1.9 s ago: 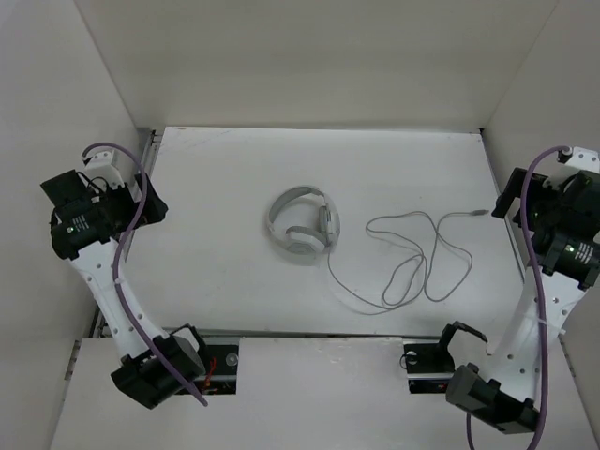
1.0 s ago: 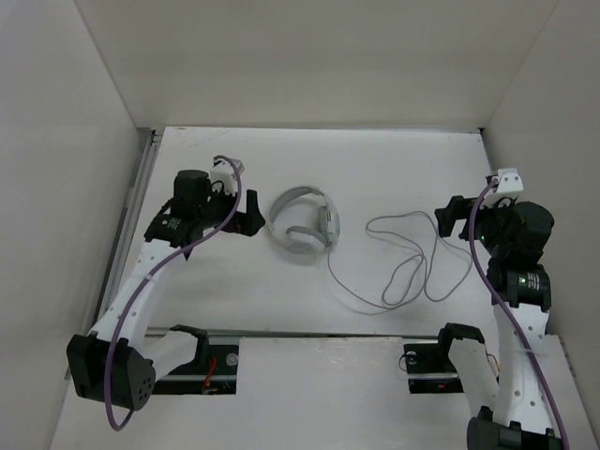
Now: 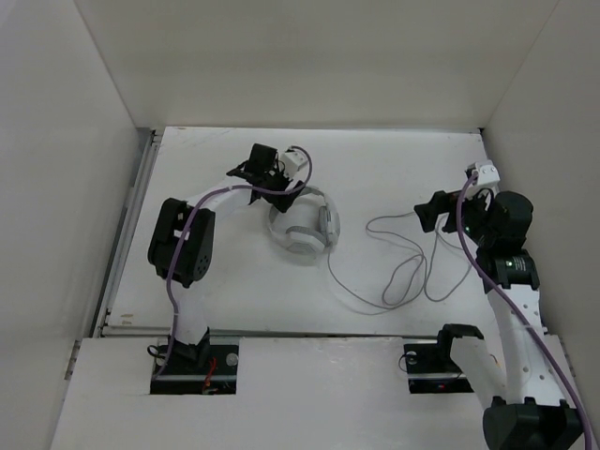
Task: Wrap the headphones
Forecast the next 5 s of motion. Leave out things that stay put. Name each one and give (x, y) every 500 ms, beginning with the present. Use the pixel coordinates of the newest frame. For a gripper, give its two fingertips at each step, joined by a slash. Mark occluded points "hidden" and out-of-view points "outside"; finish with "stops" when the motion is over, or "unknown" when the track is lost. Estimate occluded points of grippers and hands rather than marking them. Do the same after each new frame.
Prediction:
white over-ear headphones: (303, 220) (303, 221) (308, 220) (313, 194) (297, 155) (278, 155) (268, 145) (261, 136) (249, 124) (220, 109) (229, 114)
grey headphone cable: (411, 260) (411, 260) (412, 260) (417, 254) (411, 237) (406, 234) (402, 231) (399, 228) (394, 222) (379, 218) (381, 215)
robot's left gripper: (271, 186)/(290, 204) (284, 194)/(294, 209) (298, 200)/(300, 203) (287, 186)/(290, 187) (261, 143)/(264, 144) (237, 149)/(241, 149) (225, 140)/(229, 140) (218, 137)/(222, 137) (212, 127)/(216, 126) (179, 123)/(182, 120) (187, 127)/(191, 125)
robot's right gripper: (415, 205)/(446, 198) (416, 200)/(446, 194) (424, 198)/(455, 193) (420, 200)/(451, 193) (382, 201)/(408, 185) (326, 197)/(344, 173) (312, 202)/(329, 179) (312, 194)/(332, 171) (300, 183)/(324, 162) (288, 217)/(288, 217) (314, 167)/(314, 167)

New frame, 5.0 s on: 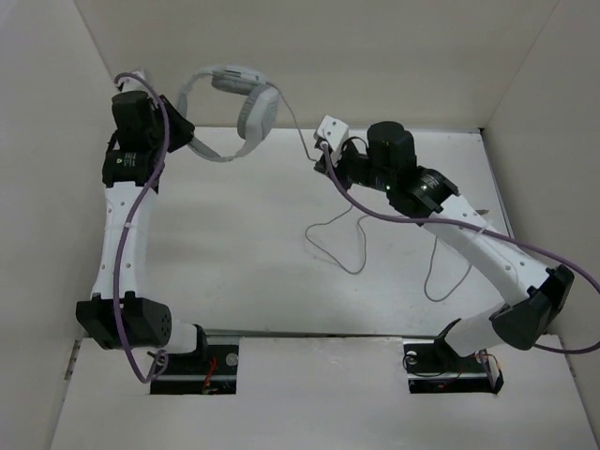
white over-ear headphones: (228, 112) (274, 162) (315, 187) (328, 191) (334, 191) (335, 181) (332, 150) (321, 102) (309, 80) (299, 71) (295, 88)
grey headphone cable: (381, 216) (386, 205) (394, 204) (401, 207) (405, 208) (401, 208) (393, 203) (387, 187) (380, 180) (371, 176) (368, 185)
robot's left gripper: (188, 127)/(191, 125) (232, 161)/(236, 162) (279, 161)/(283, 164) (293, 162)/(296, 164) (304, 163)/(307, 166) (305, 145)/(308, 148) (302, 119)/(306, 121) (274, 78)/(279, 79) (253, 69)/(258, 69) (241, 64)/(246, 63) (237, 86)/(242, 86)
robot's right gripper: (314, 167)/(314, 167) (338, 89)/(338, 89) (321, 105)/(321, 105) (342, 101)/(342, 101) (333, 112)/(333, 112) (326, 134)/(329, 128) (313, 175)/(313, 171) (313, 197)/(310, 196) (298, 207)/(296, 206) (280, 215)/(280, 215) (266, 220)/(266, 219)

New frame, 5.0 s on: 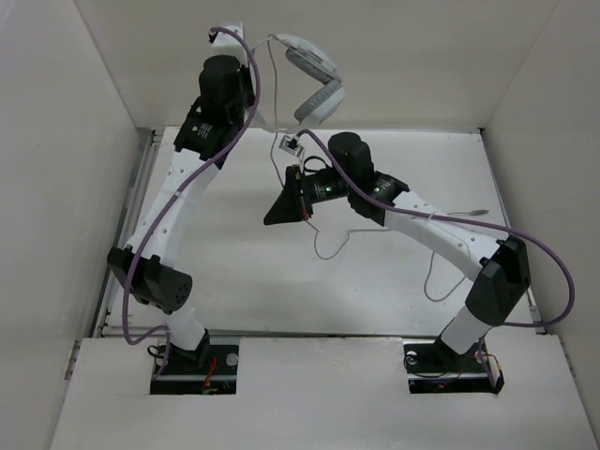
white over-ear headphones: (294, 82) (300, 139) (310, 167) (320, 181) (326, 181) (333, 157) (327, 109) (319, 80) (308, 68) (288, 58) (271, 95)
grey headphone cable: (367, 183) (376, 203) (382, 212) (385, 212) (385, 208) (382, 196) (372, 179) (365, 170) (356, 167) (342, 162) (338, 177)
robot's left gripper: (237, 77)/(242, 77) (249, 130)/(253, 131) (270, 147)/(274, 149) (285, 158)/(289, 160) (298, 164)/(302, 166) (297, 112)/(301, 115) (288, 76)/(293, 78) (257, 62)/(262, 62) (247, 56)/(253, 55) (226, 52)/(232, 51) (213, 97)/(218, 97)
robot's right gripper: (264, 221)/(264, 220) (303, 180)/(303, 180) (336, 126)/(336, 125) (362, 99)/(364, 95) (357, 116)/(359, 113) (330, 151)/(332, 149) (298, 189)/(299, 189) (280, 218)/(281, 217) (274, 222)/(276, 221) (269, 234)/(270, 232) (280, 219)/(280, 219)

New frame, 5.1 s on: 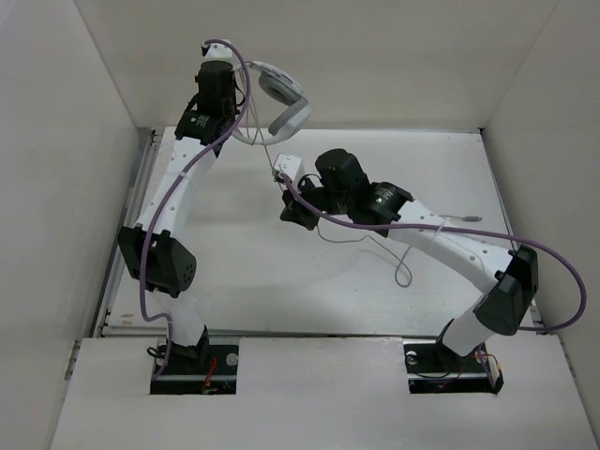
white over-ear headphones: (268, 103) (289, 112) (303, 108) (288, 124) (291, 147) (321, 167) (338, 177) (346, 179) (353, 155) (356, 149) (369, 128)
grey headphone cable: (337, 180) (345, 182) (345, 182) (343, 186) (351, 188) (360, 188) (368, 180) (371, 175) (370, 168) (368, 168) (373, 153)
robot's left gripper: (217, 98)/(221, 98) (238, 103)/(243, 103) (253, 98)/(258, 98) (237, 120)/(241, 120) (248, 135)/(252, 135) (282, 150)/(286, 152) (303, 151)/(307, 154) (310, 141)/(314, 143) (320, 98)/(324, 102) (329, 95)/(334, 99) (335, 73)/(341, 77)
robot's right gripper: (280, 217)/(280, 217) (279, 208)/(279, 208) (266, 229)/(266, 229) (272, 199)/(272, 199) (324, 141)/(324, 141) (357, 109)/(357, 109) (366, 102)/(366, 102) (368, 110)/(368, 110) (328, 141)/(329, 141) (305, 158)/(305, 157) (317, 153)/(316, 154)

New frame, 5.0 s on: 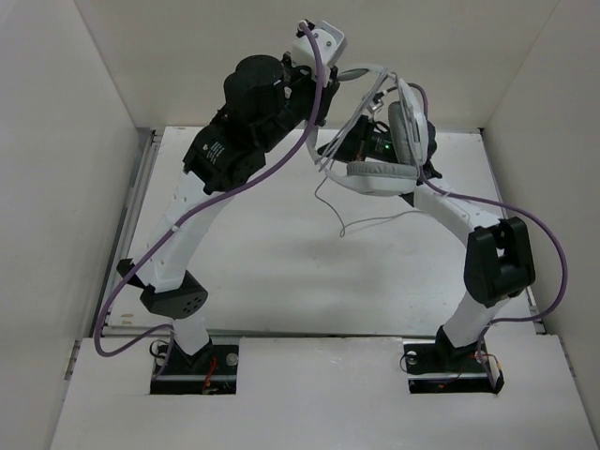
white over-ear headphones: (367, 131) (381, 99) (313, 49) (297, 42) (293, 40) (293, 83) (299, 132) (318, 156) (330, 162) (339, 162) (343, 162)
grey headphone cable: (373, 156) (370, 131) (310, 120) (289, 114) (276, 112) (277, 136) (298, 155) (323, 158) (333, 153) (337, 150) (341, 148)
robot's left gripper: (332, 77)/(338, 81) (333, 48)/(339, 51) (250, 12)/(257, 14) (217, 10)/(224, 11) (226, 15)/(233, 16) (245, 60)/(250, 61) (251, 111)/(255, 113) (278, 124)/(283, 126) (292, 130)/(297, 133) (303, 129)/(307, 132) (306, 122)/(312, 125)
robot's right gripper: (317, 150)/(317, 151) (298, 177)/(298, 179) (269, 230)/(269, 231) (258, 238)/(258, 238) (252, 238)/(252, 238) (263, 244)/(263, 244) (322, 157)/(322, 157) (378, 105)/(378, 105) (383, 95)/(383, 95) (371, 93)/(371, 93) (360, 105)/(360, 104)

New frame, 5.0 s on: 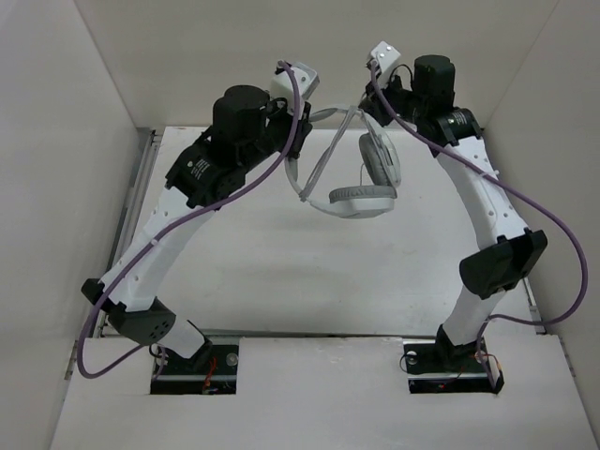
white over-ear headphones: (343, 162) (359, 157) (347, 129) (321, 83) (290, 56) (279, 46) (282, 61) (296, 109) (306, 126) (313, 142) (315, 162)
grey headphone cable: (341, 148) (345, 144) (329, 133) (302, 104) (272, 85) (262, 78) (267, 85) (285, 113) (297, 125) (302, 138) (306, 156)
robot's left gripper: (307, 122)/(312, 125) (324, 107)/(329, 111) (308, 83)/(313, 86) (271, 45)/(277, 48) (228, 29)/(235, 30) (212, 25)/(219, 25) (220, 39)/(226, 39) (246, 80)/(251, 81) (259, 100)/(265, 101) (272, 115)/(277, 117) (274, 137)/(279, 138)
robot's right gripper: (359, 105)/(360, 104) (320, 141)/(321, 140) (281, 180)/(281, 180) (268, 208)/(269, 209) (256, 227)/(256, 228) (253, 228)/(253, 228) (271, 214)/(271, 214) (308, 155)/(308, 155) (346, 103)/(346, 103) (346, 92)/(346, 92) (348, 118)/(349, 113)

